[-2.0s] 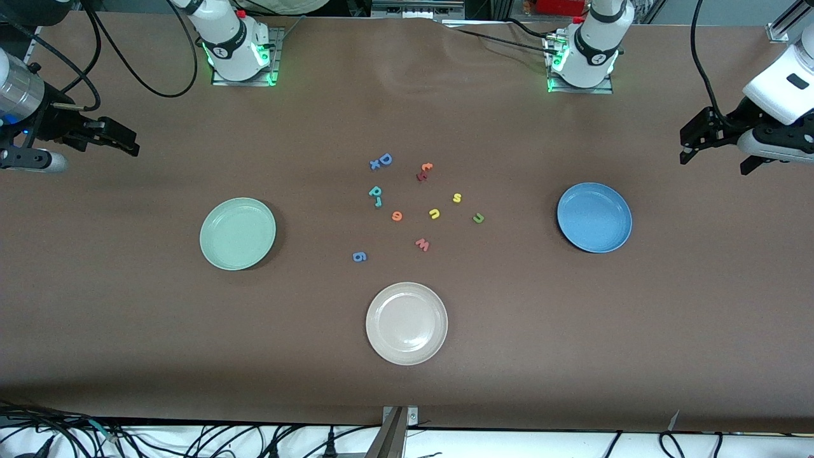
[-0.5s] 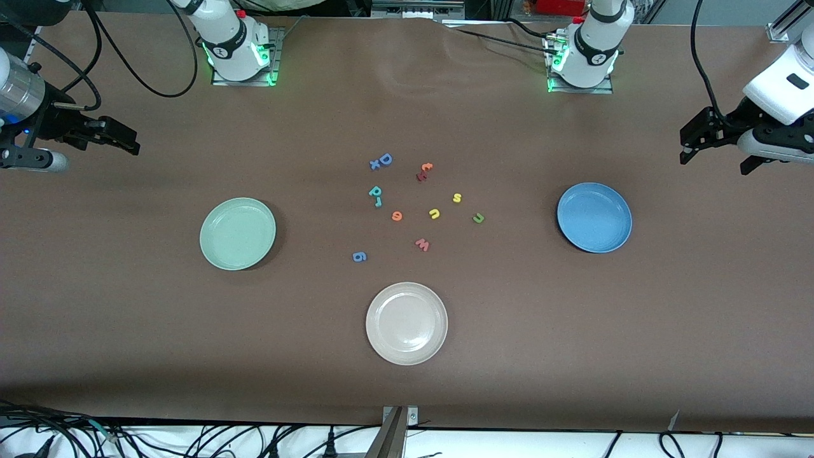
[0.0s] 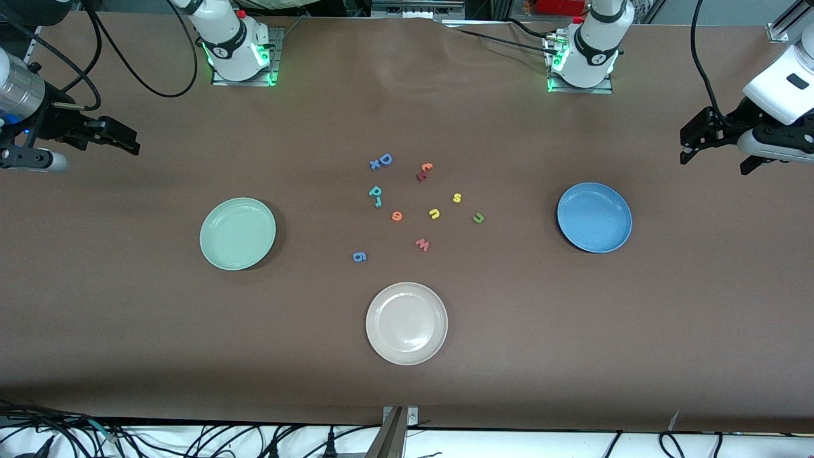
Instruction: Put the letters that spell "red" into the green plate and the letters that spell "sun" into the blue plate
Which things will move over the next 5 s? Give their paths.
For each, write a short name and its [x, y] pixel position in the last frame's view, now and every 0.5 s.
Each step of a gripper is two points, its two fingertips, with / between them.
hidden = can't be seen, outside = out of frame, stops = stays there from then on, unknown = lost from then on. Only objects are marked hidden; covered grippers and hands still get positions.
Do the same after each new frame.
robot's left gripper: [684, 160]/[740, 169] [684, 160]/[740, 169] [684, 160]/[740, 169] [682, 160]/[737, 170] [664, 163]/[716, 173] [612, 186]/[659, 195] [558, 197]/[599, 207] [516, 211]/[550, 228] [501, 213]/[530, 234] [493, 214]/[520, 235] [482, 211]/[506, 231]
robot's right gripper: [88, 146]/[136, 150] [88, 146]/[136, 150] [90, 145]/[138, 149] [172, 145]/[217, 141] [265, 174]/[305, 167] [313, 199]/[349, 193] [343, 209]/[376, 206] [359, 208]/[383, 205] [371, 208]/[386, 205] [374, 209]/[380, 208] [358, 218]/[364, 217]

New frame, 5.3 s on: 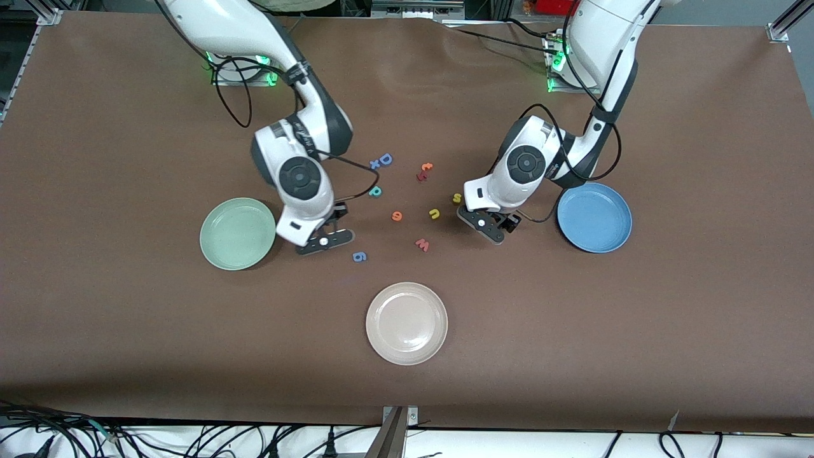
robot's left gripper: [473, 208]/[498, 226] [471, 209]/[493, 225] [467, 211]/[488, 226] [468, 212]/[487, 226] [469, 215]/[483, 227] [470, 218]/[479, 225] [488, 227]/[495, 232] [554, 232]/[561, 238] [589, 223]/[596, 229] [587, 220]/[596, 227] [584, 218]/[606, 235]
robot's right gripper: [318, 225]/[324, 223] [249, 229]/[255, 227] [241, 226]/[248, 223] [233, 229]/[263, 218] [273, 218]/[308, 212] [318, 205]/[352, 207] [359, 202]/[388, 208] [381, 209]/[404, 214] [388, 212]/[405, 216] [388, 216]/[402, 218] [389, 218]/[398, 220]

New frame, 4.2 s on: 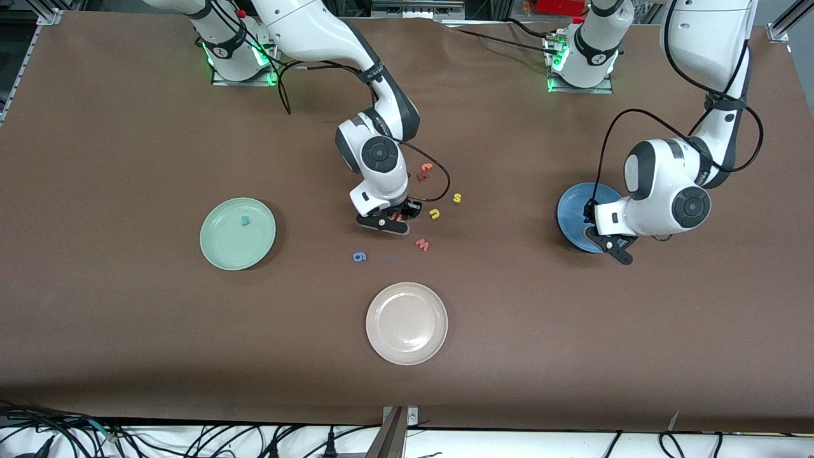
orange letter e: [397, 216] hidden hidden hidden hidden hidden hidden hidden hidden hidden [223, 235]
robot's left gripper: [587, 220]/[595, 226] [588, 221]/[599, 229] [582, 220]/[605, 237] [532, 213]/[557, 225] [500, 196]/[528, 204] [493, 185]/[524, 194] [502, 186]/[535, 194] [512, 188]/[548, 198] [494, 175]/[529, 188] [473, 187]/[505, 199] [457, 192]/[488, 202]
robot's right gripper: [388, 214]/[405, 217] [391, 217]/[400, 218] [382, 220]/[391, 222] [325, 225]/[335, 224] [250, 229]/[261, 226] [206, 236]/[216, 233] [212, 235]/[224, 231] [213, 234]/[241, 225] [258, 217]/[287, 215] [321, 193]/[343, 200] [353, 187]/[370, 198]

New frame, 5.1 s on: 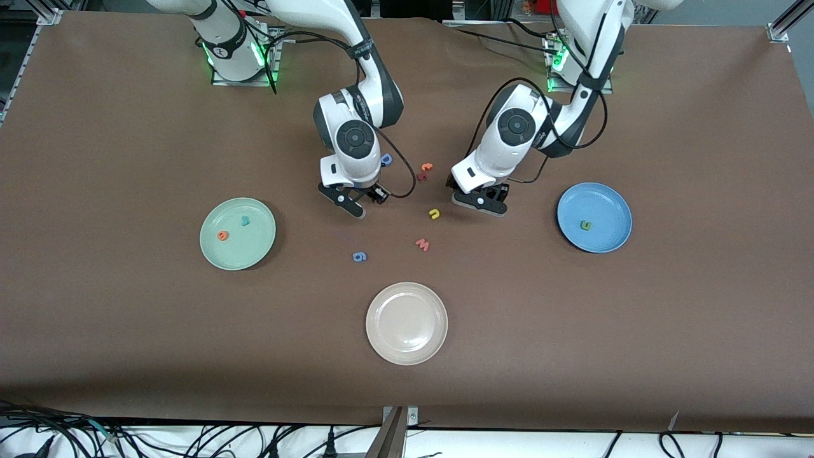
robot's left gripper: [455, 192]/[485, 201] [452, 194]/[479, 201] [447, 195]/[473, 201] [445, 194]/[471, 200] [448, 195]/[469, 202] [450, 197]/[464, 201] [456, 201]/[463, 203] [491, 216]/[499, 219] [565, 229]/[573, 233] [592, 224]/[599, 228] [578, 221]/[599, 233]
robot's right gripper: [356, 187]/[373, 199] [365, 187]/[381, 199] [368, 189]/[380, 198] [371, 191]/[378, 196] [350, 194]/[358, 199] [293, 202]/[303, 205] [238, 224]/[249, 225] [239, 244]/[249, 244] [230, 244]/[259, 243] [224, 226]/[259, 225] [213, 213]/[251, 209]

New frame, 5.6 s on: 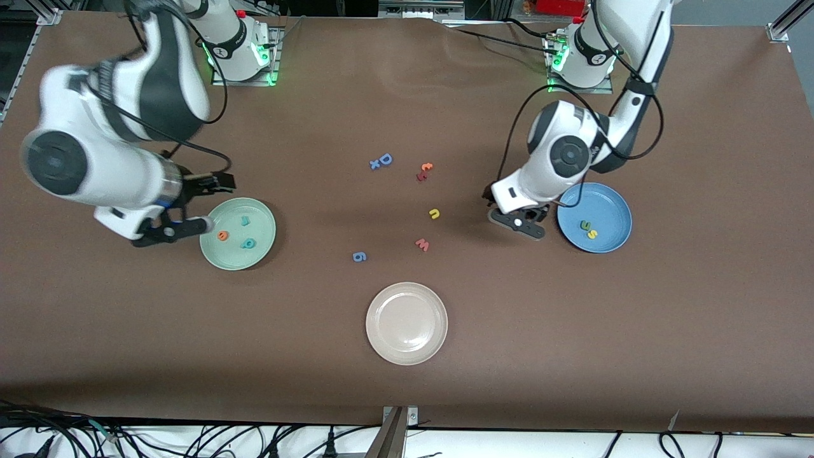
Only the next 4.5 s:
robot's left gripper: [491, 204]/[522, 217] [460, 203]/[488, 223] [429, 207]/[452, 230] [424, 205]/[445, 228] stops
robot's right gripper: [186, 198]/[228, 189] [106, 183]/[155, 175] [78, 149]/[129, 146] [90, 149]/[141, 150] stops

